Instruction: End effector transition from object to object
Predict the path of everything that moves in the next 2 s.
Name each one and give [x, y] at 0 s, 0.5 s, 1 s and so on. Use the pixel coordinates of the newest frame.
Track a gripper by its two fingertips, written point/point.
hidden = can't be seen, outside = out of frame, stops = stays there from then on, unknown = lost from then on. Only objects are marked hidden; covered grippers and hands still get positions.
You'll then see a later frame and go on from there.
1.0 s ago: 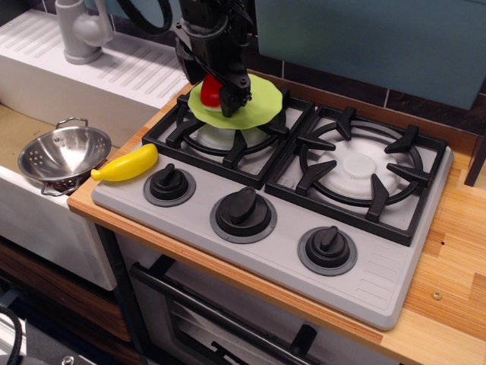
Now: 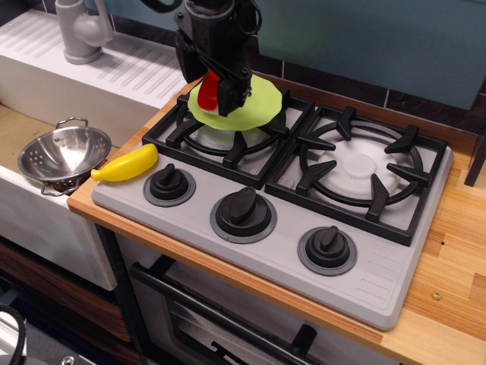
black robot gripper: [190, 82]/[225, 115] [176, 57]/[213, 89] [143, 80]/[180, 116] [130, 106]/[166, 143] [117, 128]/[153, 165]

